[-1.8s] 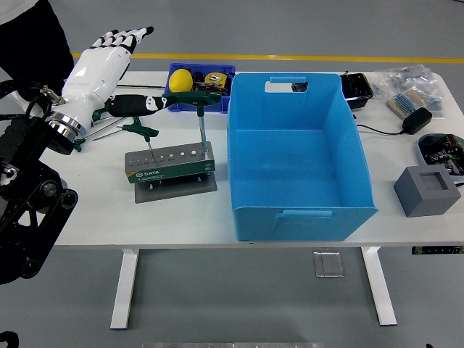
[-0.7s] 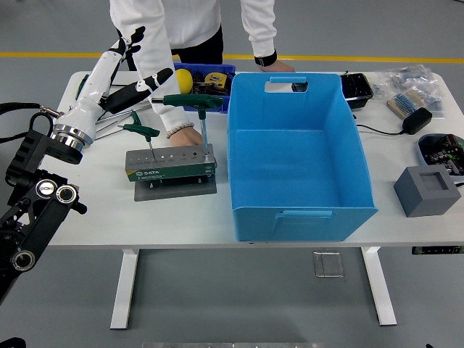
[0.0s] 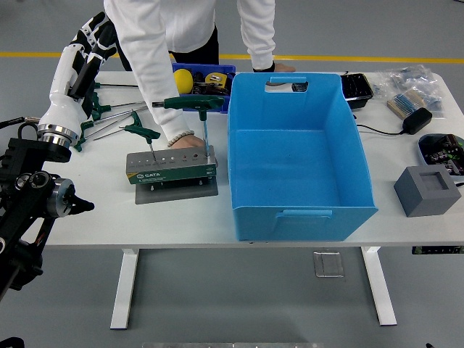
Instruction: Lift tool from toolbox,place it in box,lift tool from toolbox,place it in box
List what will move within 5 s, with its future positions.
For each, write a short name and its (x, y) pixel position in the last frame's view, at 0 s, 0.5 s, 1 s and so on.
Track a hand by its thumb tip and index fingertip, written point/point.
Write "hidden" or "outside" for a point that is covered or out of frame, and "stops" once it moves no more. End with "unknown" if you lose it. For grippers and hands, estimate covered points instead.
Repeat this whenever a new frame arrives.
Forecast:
large green T-handle hex key: (199, 120) (199, 120) (202, 120) (202, 120) (203, 120) (203, 120) (202, 120) (202, 116) (207, 106) (228, 91) (291, 86)
left robot hand: (112, 28)/(104, 13) (221, 107)/(197, 54) (215, 128)/(199, 71) (220, 131)/(203, 83) (226, 130)/(206, 89) (225, 128)/(203, 90) (221, 126)/(198, 93) (218, 118)/(195, 90) (219, 104)/(202, 75) (240, 88)/(225, 57) (301, 84)/(286, 45)

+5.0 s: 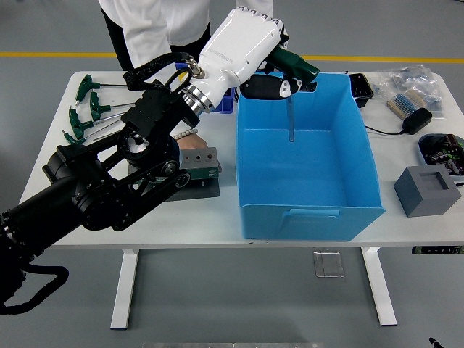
large green T-handle hex key: (291, 86) (312, 162) (294, 164) (273, 152) stops
left robot hand: (301, 84)/(286, 45) (323, 166)/(318, 132) (304, 175)/(295, 138) (332, 139)/(341, 79) (213, 95)/(204, 65) (92, 72)/(75, 74) (91, 109)/(95, 119) (97, 142)/(117, 155) (110, 155)/(137, 169) (114, 150)/(141, 163) (118, 141)/(143, 155)
human hand on the left: (220, 170)/(202, 172) (211, 161)/(196, 169) (207, 155)/(193, 166) (208, 148)/(191, 160) (192, 148)/(177, 157) (179, 149)/(166, 157) (182, 150)/(169, 161) (184, 150)/(171, 163) stops
human hand on the right: (268, 83)/(291, 77) (293, 70)/(304, 71) (282, 77)/(283, 91) (281, 76)/(281, 91) (281, 76)/(281, 91) (281, 75)/(281, 91) (281, 62)/(290, 61) (266, 73)/(284, 70) (262, 76)/(282, 73) stops

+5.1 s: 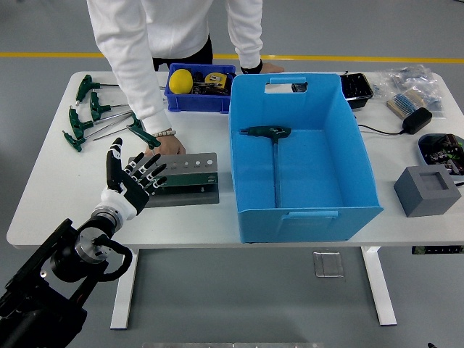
small green T-handle hex key: (148, 144) (148, 144) (148, 141) (149, 131) (142, 101) (141, 83) (140, 79) (138, 86) (136, 88) (133, 82) (136, 70)
left robot hand: (119, 138)/(143, 154) (123, 134)/(145, 150) (127, 120)/(146, 141) (127, 102)/(147, 128) (105, 68)/(147, 86) (106, 49)/(147, 67) (129, 49)/(146, 69) (141, 57)/(146, 75) (136, 60)/(139, 88) (147, 66)/(125, 82) (141, 58)/(124, 69)
human hand on the left: (184, 154)/(172, 165) (183, 154)/(171, 165) (175, 148)/(164, 154) (120, 65)/(105, 73) (107, 48)/(98, 47) (102, 39)/(95, 35) (105, 40)/(97, 35) stops
human hand on the right: (262, 76)/(282, 73) (262, 76)/(282, 73) (262, 76)/(282, 73) (262, 74)/(283, 72) (270, 63)/(281, 61) (271, 57)/(278, 55) (269, 57)/(276, 54) (270, 57)/(276, 54) (270, 59)/(276, 55) (268, 57)/(276, 56) (254, 68)/(273, 76)

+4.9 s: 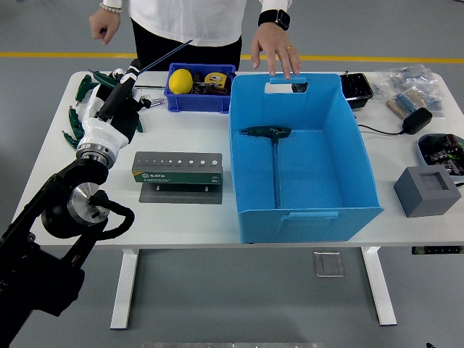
small green T-handle hex key: (133, 72) (147, 59) (257, 110) (267, 145) (273, 150) (278, 145) (285, 145) (289, 144) (295, 164) (302, 191) (302, 191)
left robot hand: (136, 61)/(120, 73) (160, 49)/(136, 52) (273, 123)/(257, 100) (271, 164)/(274, 136) (276, 173)/(279, 141) (283, 182)/(287, 135) (293, 188)/(290, 136) (297, 192)/(296, 146) (296, 192)/(302, 144) (300, 191)/(307, 135) (287, 171)/(288, 116)
human hand on the left: (104, 44)/(96, 38) (107, 39)/(98, 35) (106, 41)/(97, 36) (109, 43)/(99, 38) (109, 43)/(99, 38) (110, 42)/(101, 37) (110, 46)/(101, 43) (117, 41)/(109, 38) (143, 24)/(135, 19) outside outside
human hand on the right: (255, 67)/(273, 74) (251, 72)/(273, 83) (265, 70)/(287, 75) (264, 71)/(286, 75) (265, 72)/(286, 75) (266, 71)/(285, 75) (268, 70)/(285, 74) (284, 64)/(294, 80) (279, 39)/(282, 56) (236, 7)/(233, 17) (128, 16)/(131, 23)

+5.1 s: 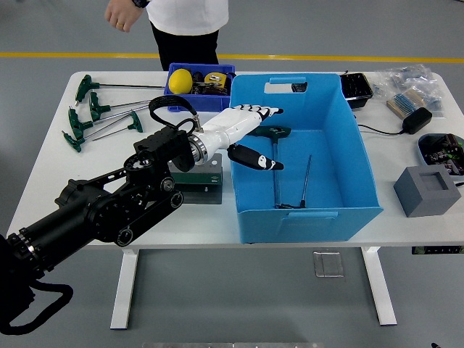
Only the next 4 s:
left robot hand: (283, 167)/(283, 111) (230, 131)/(221, 75) (168, 81)/(138, 35) (108, 64)/(102, 48) (88, 73)/(86, 60) (80, 86)/(79, 73) (84, 93)/(82, 80) (82, 92)/(85, 79) (76, 91)/(79, 80)
human hand on the right: (107, 19)/(112, 25) (102, 36)/(96, 43) outside outside outside outside outside outside outside

